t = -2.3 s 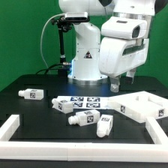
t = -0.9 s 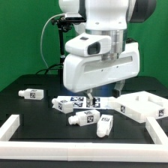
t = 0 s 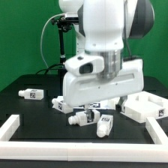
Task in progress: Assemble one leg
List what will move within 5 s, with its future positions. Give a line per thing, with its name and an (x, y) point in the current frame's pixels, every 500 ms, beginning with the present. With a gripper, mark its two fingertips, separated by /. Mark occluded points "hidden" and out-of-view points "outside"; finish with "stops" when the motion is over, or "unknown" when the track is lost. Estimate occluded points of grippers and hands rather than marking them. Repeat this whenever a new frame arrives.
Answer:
white table leg with tags: (105, 125) (105, 125) (103, 124) (104, 108) (102, 97) (97, 94) (95, 96) (94, 99) (93, 101) (92, 103) (92, 103)
gripper: (92, 120)/(115, 115) (94, 131)/(116, 125) (100, 129)/(110, 127) (106, 106)/(114, 103) (105, 103)/(112, 100) (97, 99)/(103, 96) (96, 100)/(102, 97) (92, 106)/(98, 104) (86, 107)/(99, 101) (85, 101)/(100, 94) (82, 103)/(95, 97)

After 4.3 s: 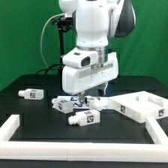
white table leg with tags: (85, 118) (85, 118) (85, 118) (85, 118) (87, 118) (86, 118) (78, 117) (52, 114) (40, 111) stops
gripper: (85, 102)/(99, 95) (85, 101)/(100, 95) (76, 113)/(87, 105) (77, 114)/(87, 105) (76, 121)/(86, 111) (77, 122)/(85, 114) (68, 119)/(73, 115) (40, 114)/(47, 111) (28, 111)/(38, 108) (41, 104)/(58, 100) (58, 103)/(74, 100)

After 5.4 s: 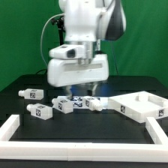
white square tabletop: (142, 106) (142, 106) (142, 106) (142, 106) (142, 106) (140, 105) (137, 93) (133, 72) (127, 75) (118, 81) (114, 89)
gripper: (69, 100)/(86, 97) (111, 104)/(125, 100) (114, 103)/(128, 100) (116, 113)/(131, 108) (119, 112)/(128, 109) (123, 111)/(124, 111) (120, 90)/(121, 90) (107, 75)/(108, 74) (97, 80)/(98, 80) (93, 82)/(94, 82) (82, 90)/(83, 90)

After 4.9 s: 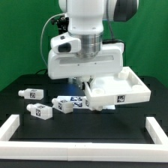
white square tabletop: (115, 86) (113, 99) (111, 111) (109, 124) (112, 130) (121, 134) stops
gripper: (85, 88)/(87, 88) (79, 92)/(81, 92) (73, 112)/(74, 112) (74, 124)/(75, 124) (75, 130)/(77, 130) (86, 134)/(88, 134) (84, 133)/(90, 134) (70, 112)/(94, 113) (72, 109)/(97, 111) (87, 96)/(109, 98) (90, 95)/(112, 96)

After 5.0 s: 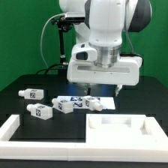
white table leg with tags: (92, 103) (92, 103) (92, 103) (92, 103) (97, 103) (108, 101) (115, 100) (118, 102) (122, 104) (122, 107) (122, 107)
gripper: (90, 95)/(112, 96) (88, 97)/(107, 95) (85, 100)/(104, 98) (84, 105)/(100, 103) (94, 104)/(102, 103) (104, 103)/(109, 101) (118, 101)/(116, 98) (119, 101)/(113, 99) (128, 104)/(120, 103) (131, 105)/(116, 102) (130, 99)/(117, 93)

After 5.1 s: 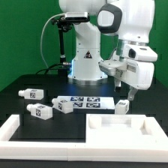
gripper: (129, 99)/(118, 93) (125, 99)/(122, 93) (118, 97)/(132, 94) (116, 97)/(134, 95) (108, 96)/(130, 99) (109, 96)/(131, 98) (106, 98)/(129, 99) (106, 102)/(128, 104) (107, 102)/(129, 105) (113, 107)/(133, 110) (115, 107)/(129, 109)

